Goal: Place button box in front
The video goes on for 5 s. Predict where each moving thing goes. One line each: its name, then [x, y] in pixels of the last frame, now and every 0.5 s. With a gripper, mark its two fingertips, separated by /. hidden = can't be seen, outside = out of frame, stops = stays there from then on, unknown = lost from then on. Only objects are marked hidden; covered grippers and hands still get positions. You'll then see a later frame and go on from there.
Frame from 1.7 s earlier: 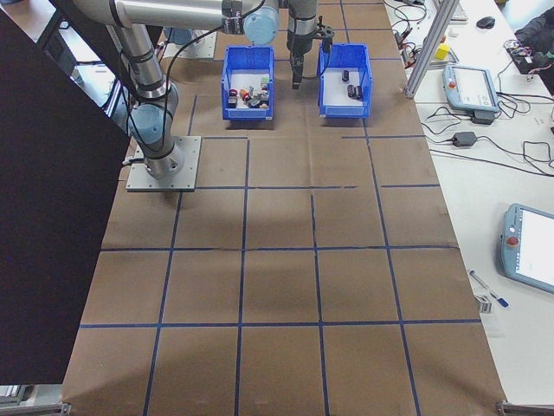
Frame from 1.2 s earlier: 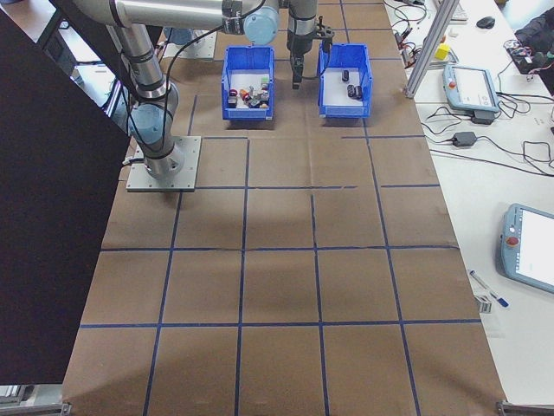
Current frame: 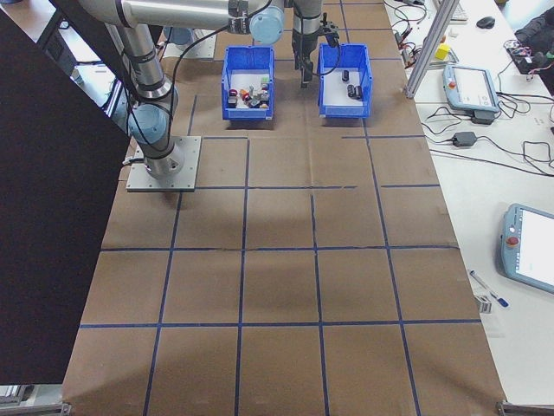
blue bin with colored buttons: [248, 83] [248, 83] [248, 83] [248, 83] [248, 83] [248, 83] [248, 83] [249, 83] [250, 83] [252, 82] [275, 70]
blue bin with dark cylinders: [345, 81] [345, 81] [345, 81] [345, 81] [345, 81] [345, 81] [347, 78] [351, 77] [359, 96] [368, 116] [357, 131]
right gripper: [305, 87]/[298, 73] [319, 69]/[303, 60] [332, 52]/[309, 48] [336, 52]/[311, 49] [335, 58]/[311, 57] [334, 65]/[312, 64] [332, 65]/[318, 64] [330, 64]/[326, 63] [336, 82]/[332, 81] [342, 100]/[338, 99] [329, 115]/[325, 114]
left gripper: outside outside outside outside outside [220, 51]/[243, 51] [218, 57]/[240, 57] [216, 63]/[237, 64] [221, 64]/[235, 65] [226, 64]/[233, 65] [249, 49]/[254, 50]

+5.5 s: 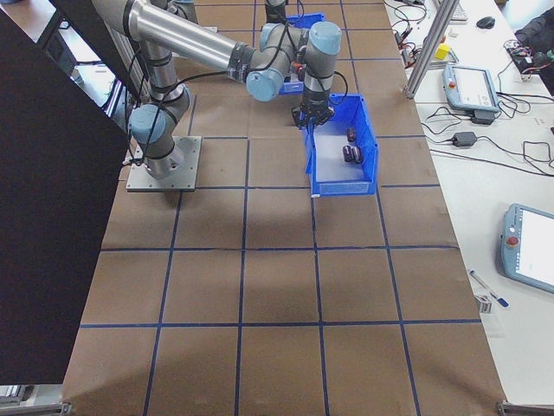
blue bin with colored buttons: [302, 55] [322, 64] [343, 73] [348, 79] [346, 81] stops
blue bin with dark cylinders: [340, 145] [332, 147] [324, 150] [322, 150] [319, 149] [316, 146] [310, 143] [296, 136] [284, 127] [275, 112] [270, 101]
right gripper: [312, 128]/[307, 127] [304, 131]/[299, 130] [296, 134]/[292, 133] [293, 135]/[289, 134] [291, 133]/[286, 132] [287, 131]/[282, 130] [281, 128]/[277, 127] [268, 121]/[264, 120] [257, 113]/[252, 112] [251, 97]/[246, 96] [247, 85]/[243, 84]
left gripper: [276, 31]/[280, 31] [296, 45]/[300, 45] [316, 60]/[320, 60] [322, 67]/[326, 67] [321, 68]/[326, 68] [320, 68]/[325, 68] [315, 63]/[323, 63] [302, 39]/[317, 42] [292, 20]/[313, 25] outside outside

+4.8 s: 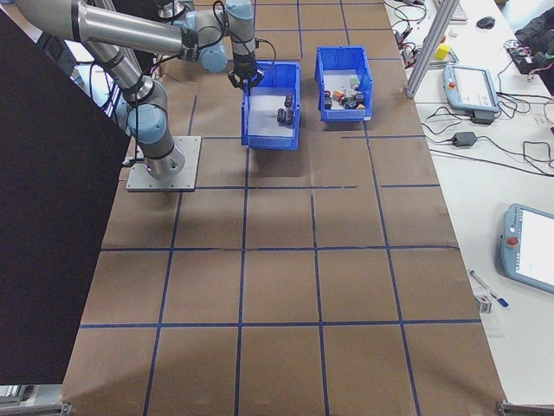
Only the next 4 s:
blue bin with dark cylinders: [271, 105] [269, 97] [268, 91] stops
right gripper: [248, 88]/[243, 88] [247, 81]/[242, 81] [248, 75]/[241, 75] [254, 72]/[238, 72] [260, 69]/[236, 69] [276, 79]/[256, 68] [283, 81]/[270, 69] [288, 82]/[282, 71] [292, 83]/[291, 73]

